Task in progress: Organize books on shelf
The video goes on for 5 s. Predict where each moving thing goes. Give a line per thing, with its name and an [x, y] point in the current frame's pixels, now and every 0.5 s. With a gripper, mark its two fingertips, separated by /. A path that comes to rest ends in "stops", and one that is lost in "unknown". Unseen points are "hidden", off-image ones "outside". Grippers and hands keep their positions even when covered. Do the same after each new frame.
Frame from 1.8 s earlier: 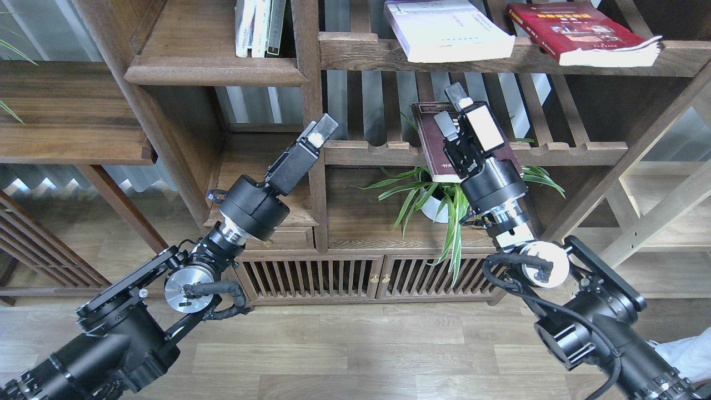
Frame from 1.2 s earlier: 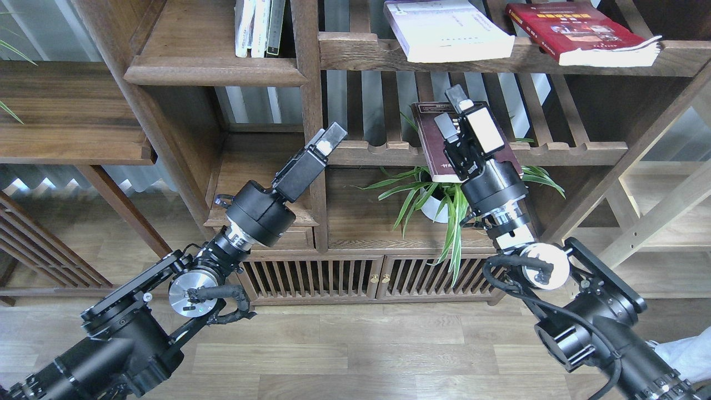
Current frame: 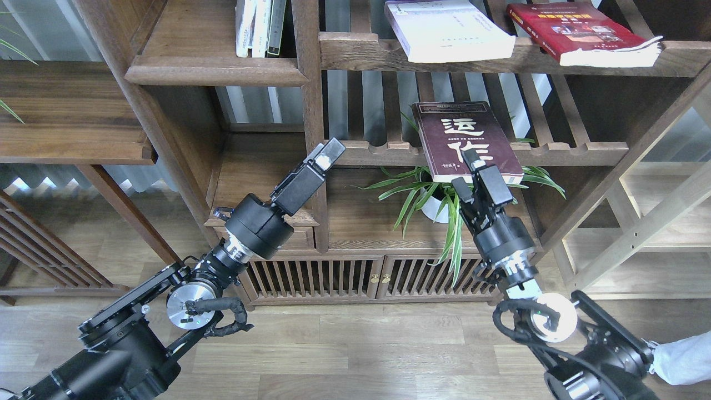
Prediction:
robot's left gripper: [318, 124]/[362, 170] [325, 126]/[367, 173] [329, 124]/[373, 172] [331, 129]/[371, 179] [336, 146]/[372, 196] [336, 151]/[371, 200] [332, 150]/[368, 199] stops
robot's right gripper: [483, 158]/[436, 174] [473, 183]/[428, 200] [469, 193]/[426, 206] [475, 178]/[432, 189] [484, 179]/[442, 183] [487, 175]/[446, 178] [489, 166]/[447, 170] [487, 161]/[451, 165] [480, 162]/[457, 165] [472, 161]/[463, 162] [471, 156]/[469, 156]

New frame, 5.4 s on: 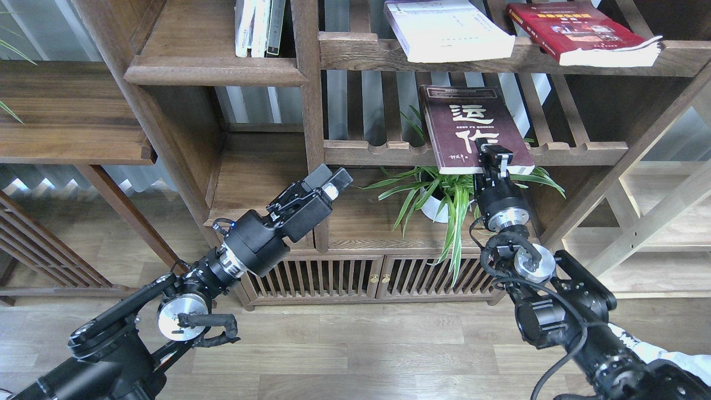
maroon book with white Chinese characters: [474, 129] [466, 138] [451, 158] [429, 173] [397, 184] [365, 201] [348, 214] [336, 221] [331, 222] [326, 223] [325, 224]
robot's left gripper: [326, 148]/[361, 197] [308, 153]/[341, 198] [289, 159]/[324, 201] [282, 168]/[316, 208] [292, 188]/[327, 226] [295, 188]/[331, 223] [291, 199]/[324, 237] [293, 198]/[326, 236] [302, 208]/[332, 249] [302, 203]/[332, 242] [307, 209]/[329, 239]
robot's right gripper: [478, 150]/[476, 150] [475, 158]/[473, 158] [452, 182]/[450, 182] [439, 194]/[438, 194] [411, 204]/[409, 204] [381, 220]/[379, 221] [360, 231]/[359, 232] [353, 238]/[351, 239] [348, 238]/[346, 239] [344, 240]/[342, 242] [341, 242]/[339, 243]

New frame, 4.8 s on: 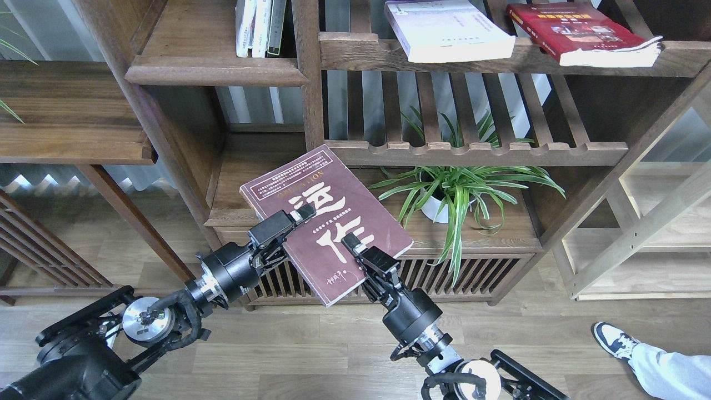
maroon book with white Chinese characters: [325, 223] [325, 224] [328, 223] [328, 221] [329, 219] [318, 211] [293, 190] [267, 170] [217, 108] [171, 66] [126, 23]
robot's left gripper: [306, 206]/[331, 241] [312, 210]/[328, 231] [323, 217]/[329, 224] [326, 218]/[327, 220] [326, 216]/[328, 218] [324, 213]/[327, 216] [295, 209]/[299, 216] [275, 203]/[276, 204] [220, 103]/[220, 103] [157, 43]/[157, 43] [114, 3]/[114, 3]
robot's right gripper: [342, 242]/[340, 243] [341, 242]/[339, 243] [342, 241]/[340, 243] [343, 240]/[338, 243] [365, 231]/[328, 257] [382, 219]/[341, 244] [407, 207]/[365, 228] [412, 204]/[370, 225] [409, 205]/[368, 227] [402, 195]/[361, 219] [397, 186]/[356, 212]

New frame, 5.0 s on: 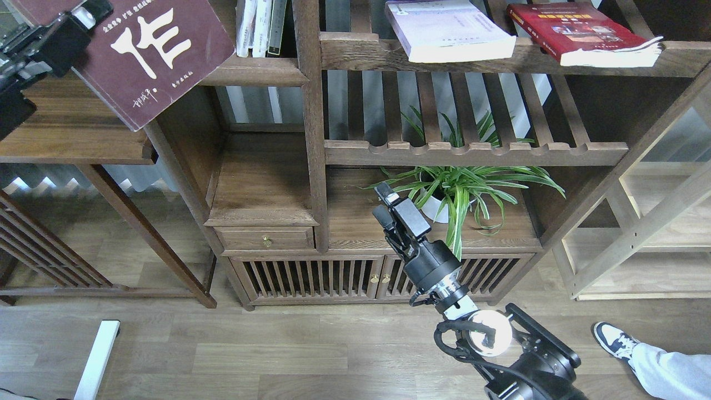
maroon book with white Chinese characters: [124, 22] [138, 7] [155, 9] [163, 9] [181, 7] [192, 7] [186, 8] [195, 5] [201, 4] [202, 3] [215, 6]
robot's left gripper: [114, 2]/[114, 2] outside outside outside outside outside outside outside outside outside outside
robot's right gripper: [397, 186]/[356, 212] [394, 171]/[352, 198] [398, 167]/[355, 192] [397, 165]/[354, 191] [397, 170]/[355, 196] [400, 179]/[358, 203] [399, 179]/[357, 204] [397, 175]/[355, 200] stops

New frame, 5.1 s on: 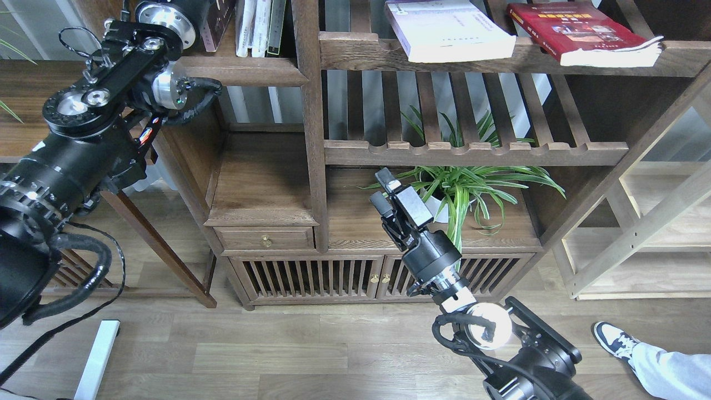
robot's right gripper: [396, 172]/[353, 197] [397, 172]/[354, 197] [398, 173]/[355, 198] [397, 176]/[355, 201] [397, 182]/[354, 206] [397, 189]/[355, 213] [397, 194]/[355, 219] [403, 206]/[363, 231] [396, 209]/[357, 236] [384, 221]/[345, 251] [369, 225]/[331, 257]

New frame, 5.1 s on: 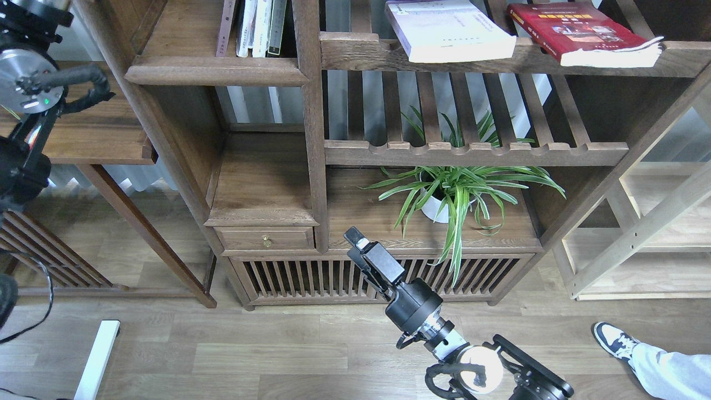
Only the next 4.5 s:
robot's left gripper: outside outside outside [252, 40]/[279, 64] [268, 68]/[307, 108] [261, 78]/[308, 126] [253, 87]/[303, 137] [256, 92]/[305, 142] [263, 97]/[309, 148] [263, 97]/[310, 148]
robot's right gripper: [368, 224]/[331, 257] [372, 209]/[332, 241] [396, 180]/[353, 208] [424, 151]/[377, 175] [461, 115]/[410, 134] [469, 97]/[418, 113] [474, 64]/[419, 81] [474, 42]/[419, 59] [467, 32]/[414, 50] [467, 28]/[419, 43]

